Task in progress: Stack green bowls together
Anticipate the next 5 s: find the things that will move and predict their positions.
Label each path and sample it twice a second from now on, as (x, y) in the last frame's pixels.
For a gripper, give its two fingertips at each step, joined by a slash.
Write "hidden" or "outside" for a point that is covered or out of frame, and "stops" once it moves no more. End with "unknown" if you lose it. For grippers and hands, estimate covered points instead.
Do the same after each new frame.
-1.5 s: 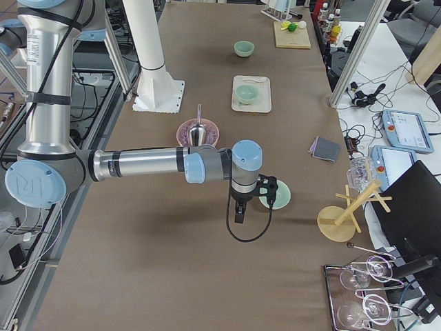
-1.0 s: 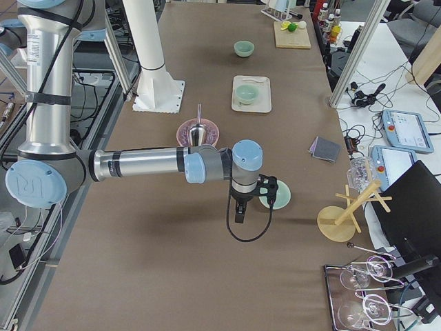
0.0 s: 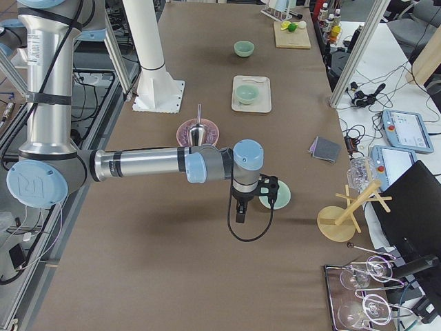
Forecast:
robot's left gripper: outside outside outside outside outside outside outside outside outside outside (254, 13)/(255, 18)
robot's right gripper: (243, 197)/(240, 219) (243, 197)/(241, 219) (244, 196)/(241, 219) (244, 196)/(241, 219) (244, 196)/(241, 218) (244, 196)/(242, 218) (244, 196)/(242, 218) (246, 191)/(245, 213) stops

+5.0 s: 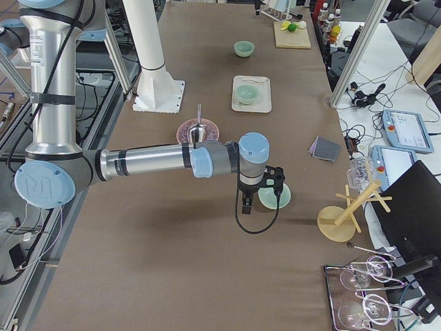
robot's left gripper: (254, 11)/(255, 16) (248, 28)/(249, 34) (246, 35)/(247, 41) (245, 40)/(245, 44) (244, 41)/(244, 45) stops

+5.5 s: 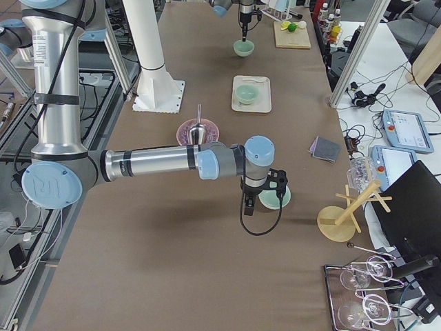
green bowl: (243, 48) (247, 46) (251, 45) (255, 44) (254, 47) (253, 50) (253, 52) (253, 52) (252, 55) (250, 62) (249, 71)
green bowl: (274, 194) (274, 194) (274, 194) (274, 194) (274, 194) (274, 194) (274, 194) (273, 193) (275, 189) (280, 183) (283, 178)
robot's left gripper: (243, 42)/(242, 42) (244, 38)/(244, 39) (248, 37)/(248, 37) (252, 37)/(252, 37) (254, 38)/(254, 39) (251, 44)/(251, 44) (250, 45)/(250, 45) (250, 45)/(250, 45) (250, 45)/(250, 45) (246, 54)/(246, 54) (247, 64)/(248, 65)
robot's right gripper: (250, 190)/(248, 212) (256, 181)/(255, 203) (265, 167)/(266, 187) (268, 180)/(271, 199) (272, 194)/(275, 213) (272, 197)/(275, 215) (273, 200)/(275, 213) (274, 206)/(274, 207) (277, 201)/(277, 202) (282, 194)/(282, 195) (285, 188)/(285, 189)

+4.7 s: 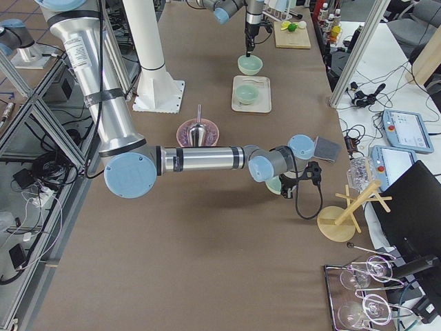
green bowl: (249, 65) (249, 75) (248, 84) (248, 87) (248, 89) stops
robot's left gripper: (246, 57)/(247, 58) (248, 68)/(248, 69) (245, 77)/(245, 77) (245, 80)/(245, 80) (245, 82)/(245, 82) stops

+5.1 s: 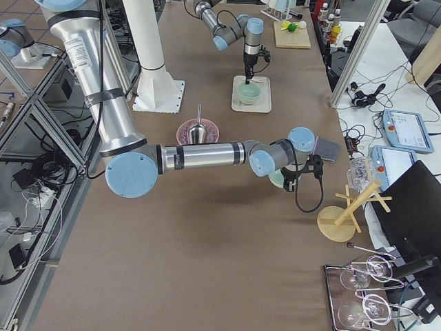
green bowl: (285, 173) (285, 169) (286, 162) (283, 126) (268, 98) (253, 86) (250, 82) (250, 82) (249, 83) stops
robot's left gripper: (246, 84)/(246, 85) (246, 83)/(247, 86) (248, 75)/(251, 82) (254, 55)/(256, 63) (262, 35)/(263, 43) (264, 31)/(265, 38) stops
robot's right gripper: (286, 186)/(286, 187) (286, 186)/(286, 187) (286, 174)/(287, 175) (283, 135)/(283, 136) (268, 110)/(268, 111) (252, 95)/(252, 95) (249, 91)/(249, 91) (250, 90)/(250, 91) (249, 90)/(249, 91) stops

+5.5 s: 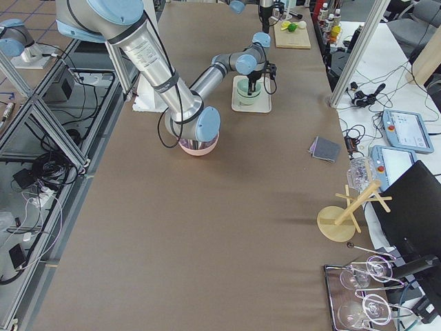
robot's left gripper: (263, 32)/(264, 39) (263, 32)/(264, 40) (263, 32)/(264, 40) (263, 32)/(264, 40) (262, 32)/(264, 40) (262, 32)/(264, 40) (262, 32)/(264, 40) (263, 32)/(264, 40) (264, 27)/(266, 35) (265, 14)/(266, 21) (266, 1)/(267, 7)
robot's right gripper: (249, 95)/(249, 95) (249, 95)/(249, 96) (250, 95)/(250, 96) (250, 96)/(250, 96) (249, 96)/(249, 96) (249, 97)/(249, 97) (249, 96)/(249, 97) (251, 87)/(252, 96) (258, 85)/(258, 97) (270, 127)/(274, 141) (266, 181)/(268, 202)

